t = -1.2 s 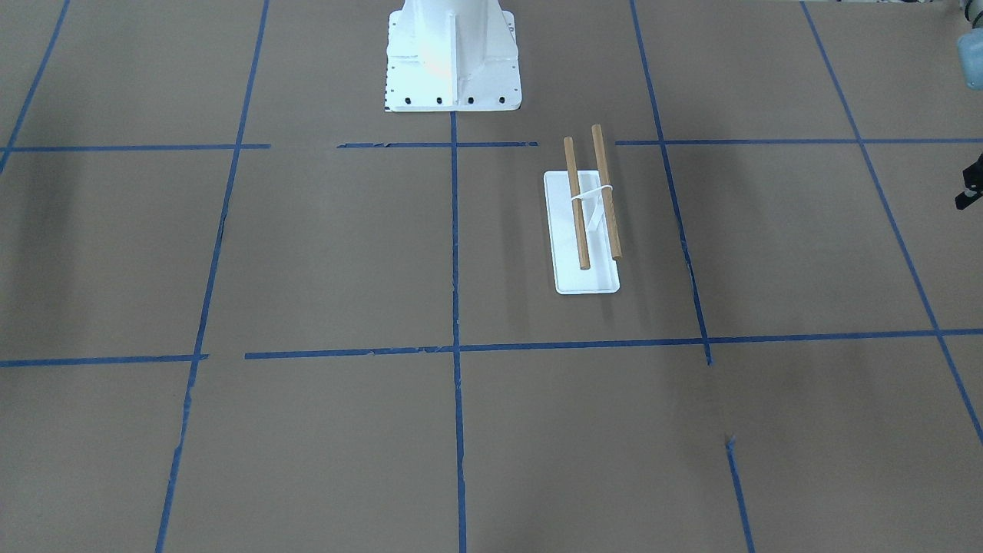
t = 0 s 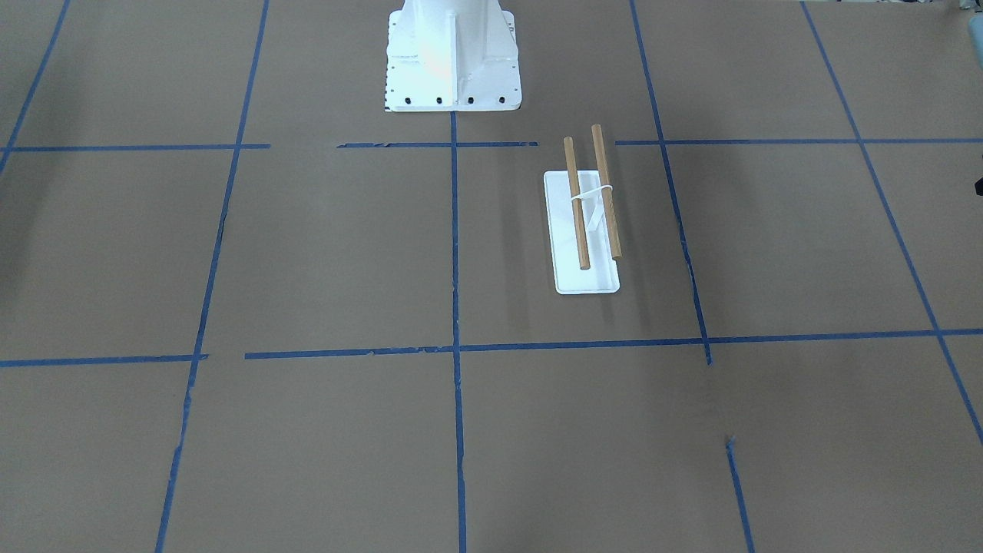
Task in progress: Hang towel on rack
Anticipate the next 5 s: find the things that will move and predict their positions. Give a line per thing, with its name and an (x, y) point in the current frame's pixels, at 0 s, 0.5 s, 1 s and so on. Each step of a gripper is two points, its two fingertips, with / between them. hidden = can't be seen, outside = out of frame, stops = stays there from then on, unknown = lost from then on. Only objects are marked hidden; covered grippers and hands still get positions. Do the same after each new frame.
purple towel: hidden hidden hidden hidden hidden hidden hidden hidden hidden (193, 214) (293, 193)
robot's left gripper: outside/(976, 192) outside/(964, 188) outside/(965, 188) outside/(965, 189) outside/(966, 190) outside/(967, 191) outside/(967, 191) outside/(966, 191) outside/(958, 199) (924, 240)/(869, 221) (767, 218)/(726, 212)
robot's right gripper: outside outside outside outside outside outside outside outside outside (228, 164)/(225, 164) (373, 133)/(370, 133)

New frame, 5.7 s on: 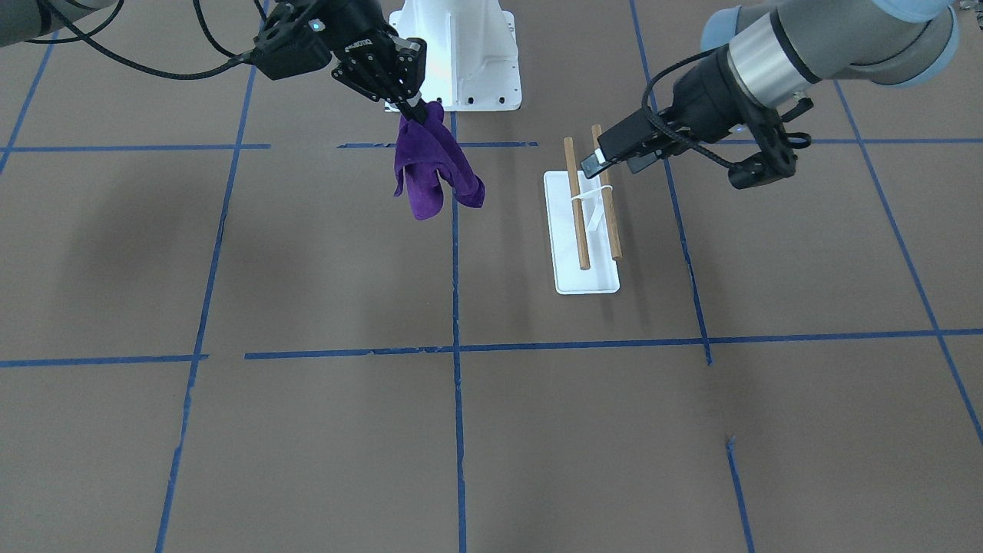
purple towel: (433, 164) (441, 162) (448, 160) (456, 158) (456, 160) (456, 155) (455, 150) (455, 146) (456, 148) (458, 150) (457, 157)
robot's left gripper: (599, 160)/(556, 164) (547, 152)/(507, 167) (522, 157)/(486, 177) (515, 164)/(480, 185) (513, 169)/(480, 188) (507, 177)/(474, 197) (500, 186)/(477, 200) (495, 178)/(477, 189) (494, 172)/(470, 187) (488, 171)/(469, 182) (478, 170)/(477, 171)
robot's right gripper: (436, 119)/(434, 120) (453, 111)/(450, 112) (456, 113)/(453, 114) (457, 109)/(454, 109) (455, 110)/(452, 111) (456, 104)/(453, 105) stops

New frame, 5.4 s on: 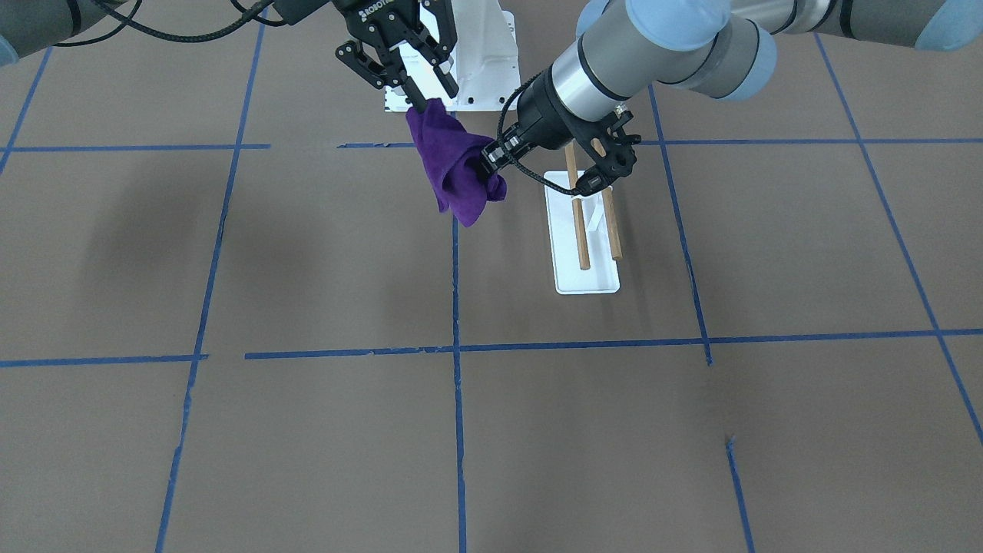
purple towel: (456, 163) (502, 218) (534, 218) (564, 212) (590, 205) (611, 198) (613, 200) (601, 203) (591, 206) stops
robot's left gripper: (480, 173)/(479, 173) (507, 191)/(506, 191) (545, 185)/(544, 185) (592, 174)/(591, 174) (648, 177)/(647, 177) (680, 185)/(680, 186) (687, 199)/(686, 199) (687, 202)/(679, 207) (727, 197)/(683, 213) (862, 223)/(803, 225) outside/(975, 218)
robot's right gripper: (454, 100)/(432, 110) (428, 81)/(371, 108) (410, 90)/(351, 116) (382, 111)/(323, 131) (355, 131)/(297, 145) (348, 137)/(289, 149) (319, 156)/(261, 161) (285, 173)/(228, 172) (231, 186)/(171, 182) (76, 219)/(6, 217) outside

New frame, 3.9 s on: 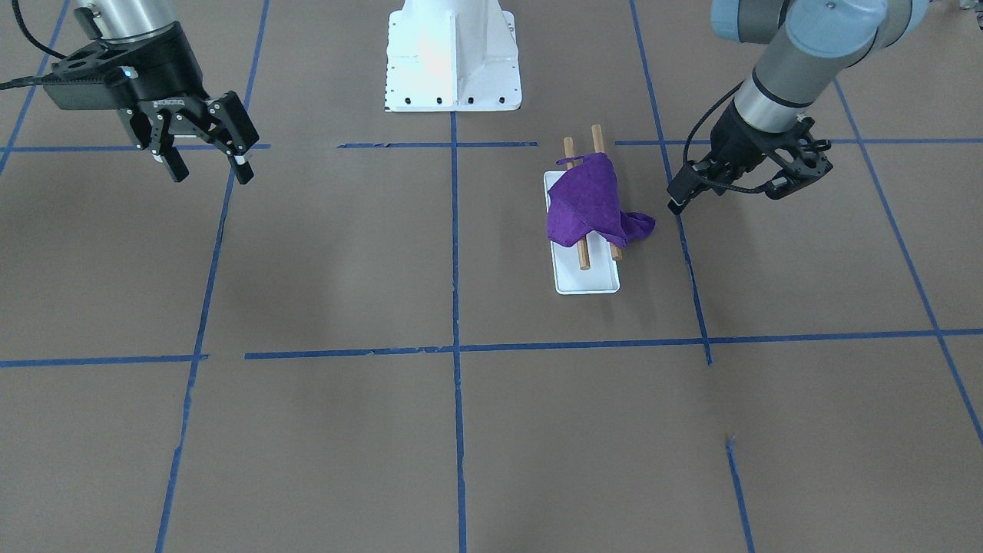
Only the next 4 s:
robot's left gripper: (708, 196)/(674, 211) (826, 219)/(770, 224) outside/(933, 220) outside outside outside outside stops
robot's right gripper: (255, 180)/(196, 178) (115, 211)/(48, 208) outside outside outside outside stops

